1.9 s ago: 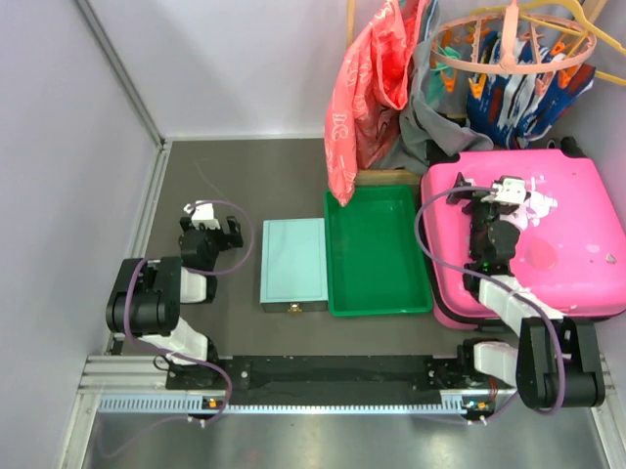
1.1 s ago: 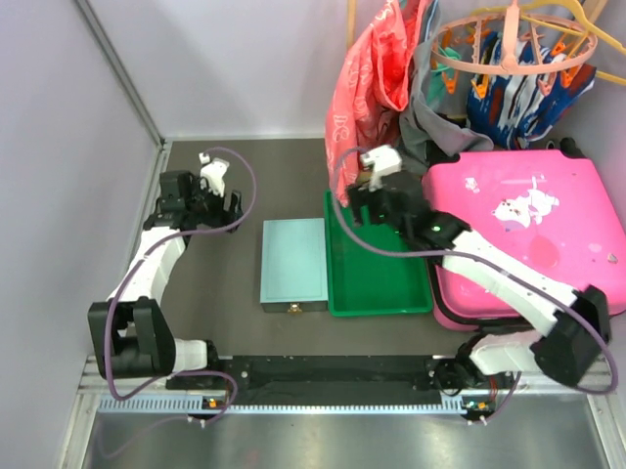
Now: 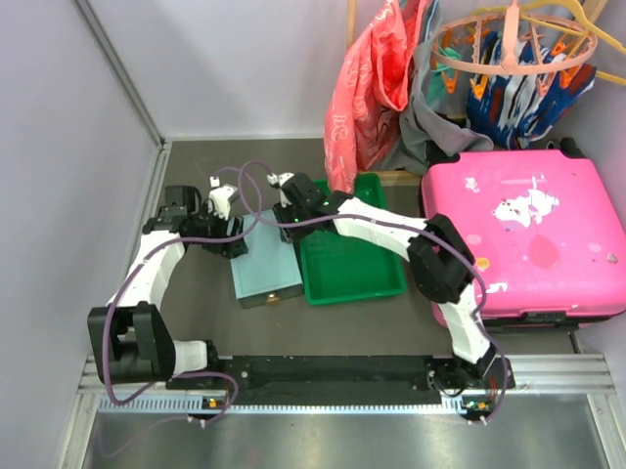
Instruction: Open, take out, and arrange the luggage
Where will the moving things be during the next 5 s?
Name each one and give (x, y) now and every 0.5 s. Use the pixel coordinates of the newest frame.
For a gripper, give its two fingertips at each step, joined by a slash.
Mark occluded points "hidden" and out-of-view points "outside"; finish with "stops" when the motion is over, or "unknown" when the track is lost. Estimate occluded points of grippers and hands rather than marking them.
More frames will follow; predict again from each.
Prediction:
light blue box: (265, 259) (257, 257) (251, 254) (248, 245) (208, 215) (199, 212) (199, 212) (199, 212) (198, 212) (197, 211) (176, 195)
green plastic tray: (349, 240) (349, 240) (349, 240) (349, 240) (349, 240) (300, 227) (305, 195) (304, 189) stops
robot's left gripper: (228, 242)/(246, 250) (235, 247)/(250, 265) (258, 264)/(267, 291) (255, 252)/(267, 277) (215, 221)/(234, 239) (193, 220)/(213, 235) (192, 220)/(212, 236) (190, 224)/(211, 238) (176, 213)/(202, 220) (184, 236)/(206, 250) (155, 217)/(179, 229)
robot's right gripper: (282, 240)/(290, 236) (266, 228)/(275, 224) (302, 228)/(322, 220) (308, 243)/(328, 236) (289, 263)/(307, 253) (270, 264)/(276, 261) (269, 218)/(274, 217) (251, 199)/(267, 195) (222, 222)/(238, 213) (255, 231)/(274, 220) (309, 220)/(330, 211)

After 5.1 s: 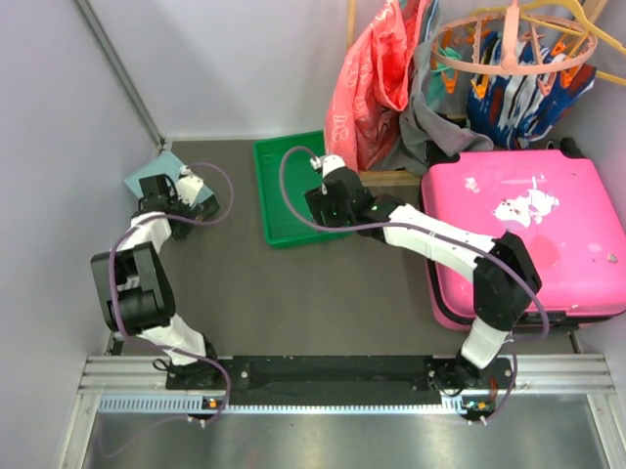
pink suitcase: (528, 237) (528, 237) (528, 237) (528, 237) (528, 237) (527, 237) (504, 240) (444, 242) (388, 246) (351, 254) (348, 255)
light blue box: (172, 191) (172, 191) (172, 191) (172, 191) (172, 191) (172, 191) (172, 191) (172, 191) (169, 193) (153, 214) (153, 214)
green plastic tray: (304, 189) (304, 189) (304, 189) (282, 182) (271, 183) (265, 184) (265, 184) (264, 184) (255, 183) (243, 176) (242, 176)
coral patterned garment: (367, 96) (367, 96) (367, 96) (367, 96) (367, 96) (367, 96) (366, 96) (361, 94) (352, 90) (344, 90) (344, 90)
robot's left gripper: (160, 215)/(184, 228) (261, 218)/(273, 245) (286, 242)/(290, 259) (270, 243)/(271, 245) (247, 231)/(253, 249) (261, 211)/(271, 232) (277, 208)/(288, 229) (287, 214)/(296, 235) (273, 205)/(286, 227) (237, 199)/(255, 219) (251, 201)/(266, 224)
robot's right gripper: (314, 219)/(336, 209) (362, 197)/(390, 191) (480, 178)/(516, 189) (568, 168)/(598, 191) (576, 169)/(609, 193) (572, 169)/(600, 188) (542, 172)/(572, 187) (482, 179)/(512, 188) (425, 185)/(455, 187) (391, 199)/(421, 199) (392, 209)/(423, 206)

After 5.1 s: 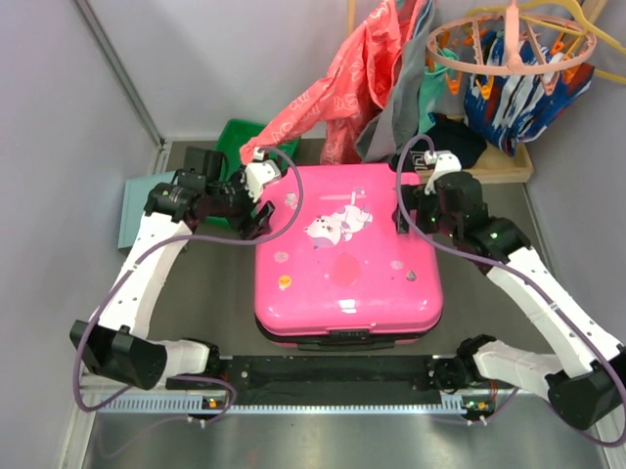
pink suitcase: (347, 255) (347, 255) (347, 255) (348, 255) (351, 255) (353, 255) (356, 255) (358, 253) (361, 252) stops
robot's left gripper: (256, 207)/(270, 229) (246, 212)/(263, 235) (220, 227)/(240, 244) (239, 238)/(257, 254) (242, 229)/(262, 242) (246, 232)/(265, 244) (246, 229)/(265, 242) (249, 228)/(267, 241) stops
robot's right gripper: (393, 217)/(425, 212) (400, 238)/(436, 232) (415, 217)/(442, 218) (404, 208)/(426, 211) (401, 233)/(433, 232) (325, 310)/(366, 301) (331, 344)/(373, 344) (343, 336)/(383, 335) (345, 332)/(387, 331) (352, 323)/(393, 321) (350, 324)/(389, 322)

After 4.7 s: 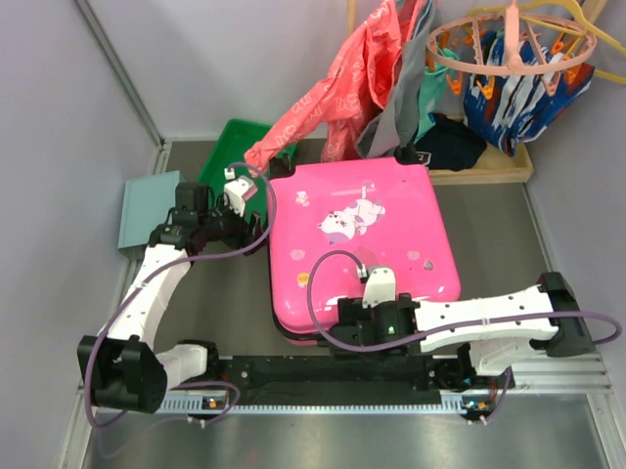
pink suitcase: (361, 252) (361, 247) (361, 243) (361, 238) (363, 237) (365, 236) (350, 235) (342, 235) stops
robot's left gripper: (252, 228)/(269, 241) (252, 228)/(270, 241) (251, 227)/(269, 240) (253, 224)/(270, 238) (249, 211)/(267, 228) (250, 219)/(268, 235) (239, 212)/(260, 227) (237, 202)/(259, 218) (245, 208)/(264, 226) (247, 211)/(266, 232) (252, 211)/(269, 232)
robot's right gripper: (351, 325)/(392, 322) (349, 321)/(385, 320) (344, 316)/(380, 315) (347, 300)/(383, 302) (347, 291)/(383, 292) (355, 284)/(391, 284) (343, 302)/(378, 298) (332, 286)/(347, 279) (438, 207)/(456, 207) (458, 247)/(469, 251) (434, 281)/(441, 294)

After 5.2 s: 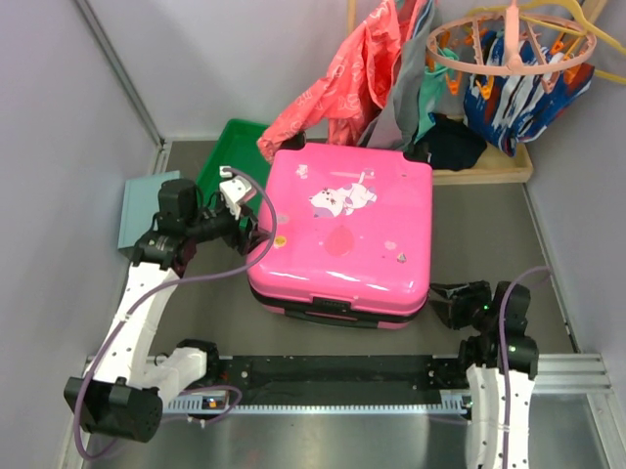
robot's left gripper: (254, 212)/(271, 234) (253, 212)/(270, 234) (253, 212)/(270, 234) (253, 211)/(270, 233) (253, 210)/(270, 232) (253, 210)/(270, 231) (254, 212)/(271, 234) (254, 249)/(259, 285) (250, 255)/(259, 287) (253, 265)/(263, 291) (252, 266)/(265, 290)
robot's right gripper: (431, 285)/(431, 299) (433, 287)/(429, 301) (434, 292)/(431, 304) (433, 290)/(429, 302) (431, 290)/(429, 296) (428, 294)/(427, 302) (447, 268)/(454, 282) (454, 234)/(471, 245) (442, 166)/(462, 177) (413, 141)/(430, 154) (413, 144)/(423, 150)

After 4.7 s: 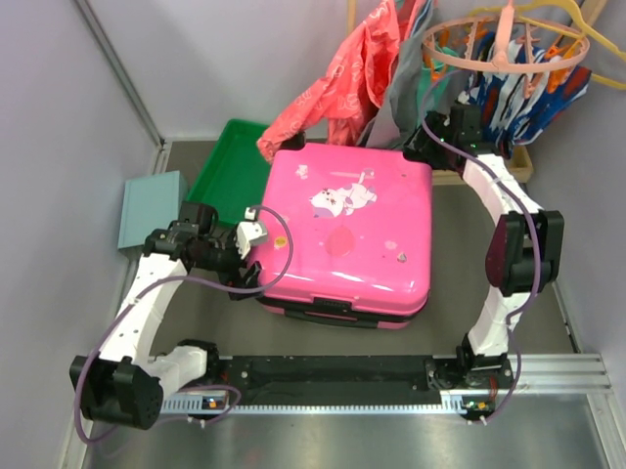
pink suitcase: (341, 234) (349, 235) (357, 235) (356, 234) (356, 233) (357, 230) stops
robot's left gripper: (252, 267)/(263, 292) (253, 256)/(268, 280) (259, 254)/(274, 277) (254, 253)/(272, 276) (254, 252)/(273, 274) (257, 247)/(276, 268) (250, 250)/(269, 269) (254, 241)/(273, 261) stops
robot's right gripper: (404, 146)/(423, 158) (430, 149)/(442, 157) (446, 162)/(458, 170) (452, 180)/(479, 190) (438, 245)/(463, 252) (431, 285)/(448, 285) (421, 274)/(438, 252) (420, 312)/(427, 292) (421, 311)/(426, 295) (419, 313)/(423, 297) (417, 302)/(421, 295)

